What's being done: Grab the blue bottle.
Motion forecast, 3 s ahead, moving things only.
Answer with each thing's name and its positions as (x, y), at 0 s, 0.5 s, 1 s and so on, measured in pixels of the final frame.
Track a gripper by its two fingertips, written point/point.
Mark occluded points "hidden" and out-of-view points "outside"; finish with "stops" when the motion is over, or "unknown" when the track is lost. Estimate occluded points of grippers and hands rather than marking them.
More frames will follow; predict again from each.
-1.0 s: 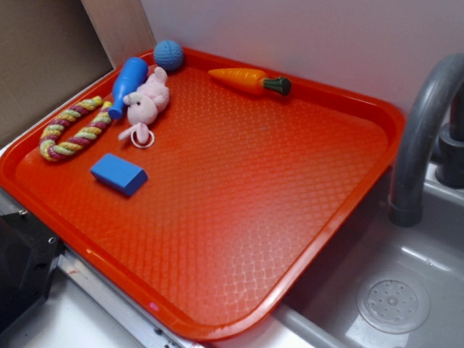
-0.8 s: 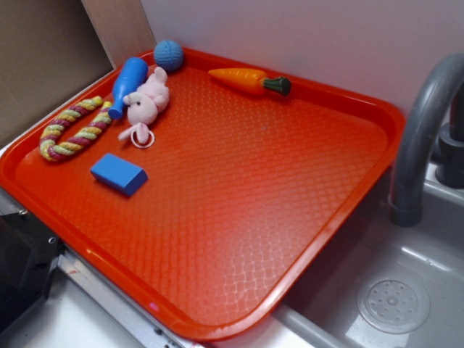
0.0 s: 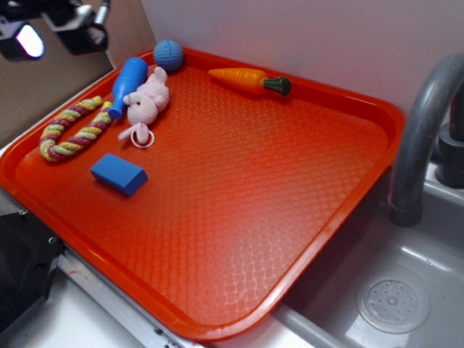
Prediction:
blue bottle: (128, 85) (128, 85) (128, 85) (123, 86) (115, 82) (96, 69) (51, 6)
pink plush bunny: (146, 106) (146, 106) (146, 106) (146, 106) (145, 108) (141, 114) (141, 115)
robot's right gripper: (39, 48)/(90, 42) (89, 49)/(137, 42) (101, 62)/(147, 58) (104, 83)/(148, 80) (111, 87)/(149, 84) (100, 68)/(134, 69) (76, 1)/outside

